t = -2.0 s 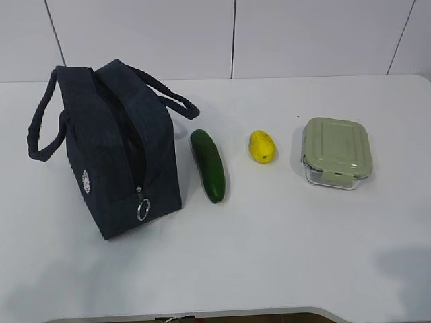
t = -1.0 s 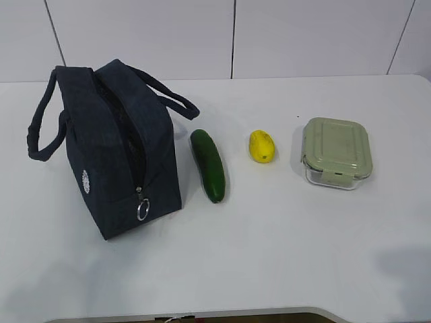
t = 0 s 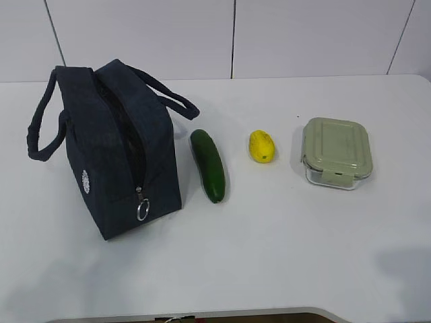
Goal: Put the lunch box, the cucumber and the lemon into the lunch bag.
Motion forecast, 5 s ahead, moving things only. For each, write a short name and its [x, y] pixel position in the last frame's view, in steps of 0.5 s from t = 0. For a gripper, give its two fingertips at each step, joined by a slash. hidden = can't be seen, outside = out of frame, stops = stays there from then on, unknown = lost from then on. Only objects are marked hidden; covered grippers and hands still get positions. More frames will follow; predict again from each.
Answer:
robot's right gripper: outside outside outside outside outside outside [415, 116]/outside [420, 114]/outside [410, 128]/[430, 141] [415, 112]/outside [405, 126]/[418, 142]

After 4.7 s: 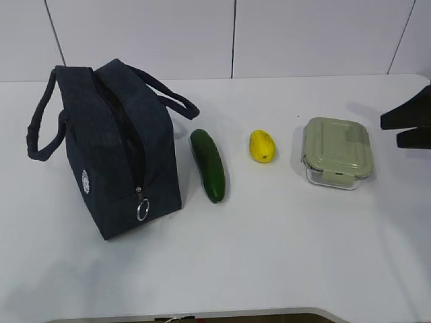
robot's right gripper: [414, 119]/[429, 136] [403, 129]/[416, 145] [396, 134]/[410, 154] [393, 134]/[404, 155] [390, 134]/[400, 156] [388, 134]/[397, 156] [383, 134]/[392, 156] [383, 134]/[392, 156] [382, 139]/[391, 159] [379, 142]/[388, 162] [380, 143]/[387, 159]

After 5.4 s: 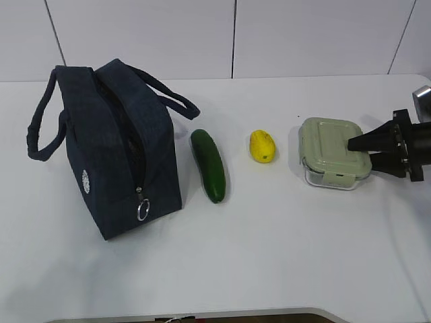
lunch box with green lid: [335, 153] [335, 153] [336, 148] [341, 130] [342, 99] [302, 70] [278, 61] [253, 52] [217, 48] [170, 48] [129, 51]
robot's left gripper: outside outside outside outside outside [5, 105]/[28, 84] [84, 124]/[106, 106] [79, 123]/[103, 107] [88, 131]/[109, 116] [98, 123]/[100, 122] [99, 121]/[101, 120]
robot's right gripper: [380, 144]/[386, 158] [380, 144]/[386, 158] [382, 139]/[388, 153] [391, 118]/[398, 133] [392, 87]/[399, 102] [348, 48]/[355, 63] [310, 26]/[318, 42] [294, 28]/[302, 44] [275, 17]/[284, 33] outside/[238, 10] [183, 21]/[197, 34]

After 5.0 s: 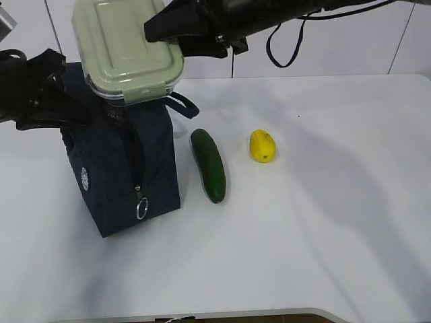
dark blue lunch bag: [120, 146] [124, 145] [124, 145] [122, 147] [121, 148] [121, 148] [122, 146] [119, 147] [110, 142] [101, 141] [95, 143]
lunch box with green lid: [128, 48] [141, 86] [135, 113] [130, 128] [128, 136] [127, 142] [128, 147] [125, 151] [112, 156] [102, 159] [95, 160]
robot's left gripper: [99, 121]/[101, 120] [100, 120]/[102, 119] [106, 114]/[108, 113] [107, 115]/[109, 114] [107, 117]/[109, 115] [107, 117]/[109, 116] [105, 120]/[107, 119] [100, 125]/[102, 124] [67, 115]/[69, 114] [50, 112]/[52, 111] [37, 118]/[39, 117]
robot's right gripper: [183, 17]/[198, 31] [190, 60]/[204, 69] [178, 87]/[193, 92] [156, 103]/[173, 102] [150, 115]/[167, 110] [146, 117]/[167, 112] [146, 87]/[169, 79] [191, 82]/[215, 71] [226, 67]/[253, 58] [227, 104]/[253, 96] [224, 135]/[248, 128]

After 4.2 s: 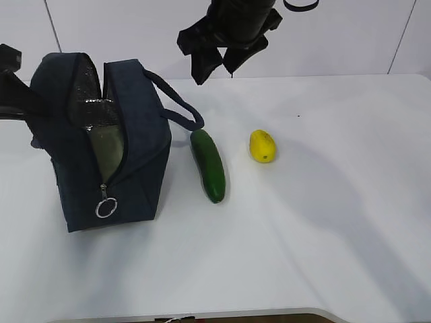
dark blue lunch bag: [105, 140] [99, 142] [94, 144] [88, 146] [88, 146] [88, 146] [88, 146] [88, 147] [91, 144] [97, 139] [98, 139]
lunch box with green lid: [106, 157] [100, 159] [93, 161] [86, 163] [86, 163] [86, 163] [86, 163] [87, 163] [95, 162] [106, 159] [110, 159]
green cucumber: [209, 166] [209, 166] [209, 166] [209, 166] [210, 158] [212, 150] [213, 143] [203, 95] [167, 86] [122, 94] [108, 114]
robot's left gripper: [59, 112]/[61, 111] [43, 115]/[45, 114] [37, 118]/[39, 117] [38, 120]/[40, 119] [38, 120]/[40, 119] [38, 120]/[40, 120] [38, 120]/[40, 120] [39, 124]/[41, 123] [53, 109]/[55, 108] [62, 93]/[63, 92] [63, 92]/[64, 90]
robot's right gripper: [226, 67]/[254, 59] [226, 115]/[251, 107] [223, 137]/[247, 130] [215, 138]/[242, 131] [215, 147]/[242, 140] [220, 146]/[238, 141] [227, 126]/[244, 121] [221, 72]/[239, 69] [158, 32]/[179, 42] [135, 46]/[155, 57] [129, 82]/[149, 91]

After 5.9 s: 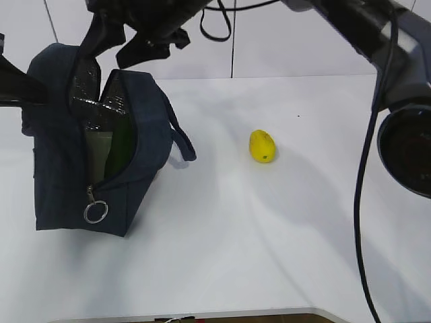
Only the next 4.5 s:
robot's right gripper: [126, 36]/[154, 45] [191, 32]/[218, 29] [226, 52]/[252, 46] [253, 101]/[278, 94] [265, 104]/[290, 99] [268, 129]/[294, 124] [273, 131]/[299, 126] [277, 132]/[303, 128] [274, 139]/[299, 136] [277, 139]/[296, 136]

